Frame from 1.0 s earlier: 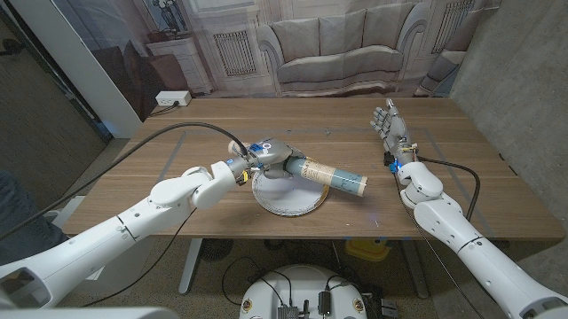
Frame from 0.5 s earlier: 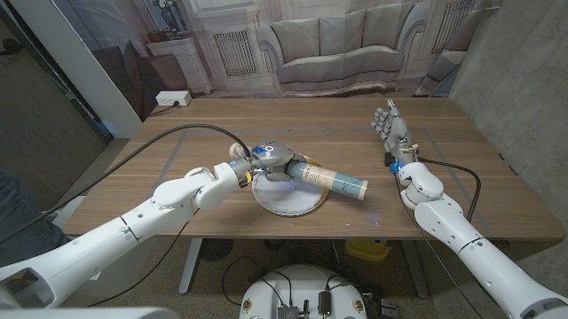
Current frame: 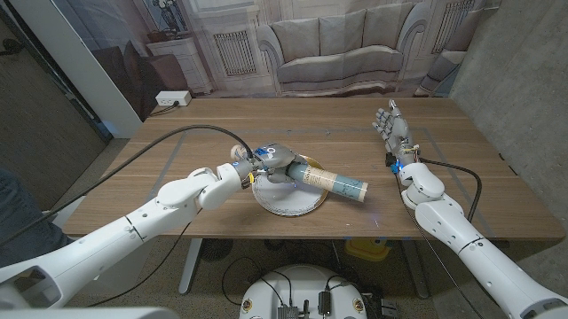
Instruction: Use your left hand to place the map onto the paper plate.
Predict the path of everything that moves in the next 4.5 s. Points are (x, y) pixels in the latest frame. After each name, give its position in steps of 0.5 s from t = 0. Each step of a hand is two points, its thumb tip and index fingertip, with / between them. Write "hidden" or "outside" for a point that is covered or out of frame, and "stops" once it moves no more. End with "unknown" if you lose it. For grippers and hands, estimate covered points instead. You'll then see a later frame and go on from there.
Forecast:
left robot hand: (293, 182)/(305, 167) (294, 183)/(305, 167) (294, 183)/(306, 167) (294, 184)/(307, 167) (295, 187)/(306, 165) (297, 189)/(303, 162) (298, 188)/(303, 158) (299, 182)/(303, 152) (301, 172)/(305, 141) (303, 163)/(306, 130)

